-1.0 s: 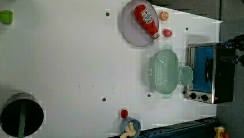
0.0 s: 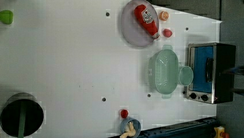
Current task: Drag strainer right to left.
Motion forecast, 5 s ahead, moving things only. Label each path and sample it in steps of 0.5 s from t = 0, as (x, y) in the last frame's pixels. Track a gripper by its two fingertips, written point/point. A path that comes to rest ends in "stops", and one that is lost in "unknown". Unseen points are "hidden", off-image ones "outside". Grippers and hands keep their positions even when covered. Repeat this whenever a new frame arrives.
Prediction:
green oval strainer: (164, 72) (164, 72) (164, 72) (164, 72) (159, 72) (151, 73) (141, 73) (132, 74) (123, 74) (113, 75) (104, 76)
black robot gripper: (222, 72)/(230, 90) (176, 72)/(184, 88) (164, 66)/(167, 82) (156, 68)/(156, 86) (150, 68)/(151, 85) (141, 68)/(141, 86) (130, 68)/(130, 87) (119, 68)/(119, 87) (108, 67)/(108, 87) (98, 70)/(99, 90) (88, 73)/(91, 92)

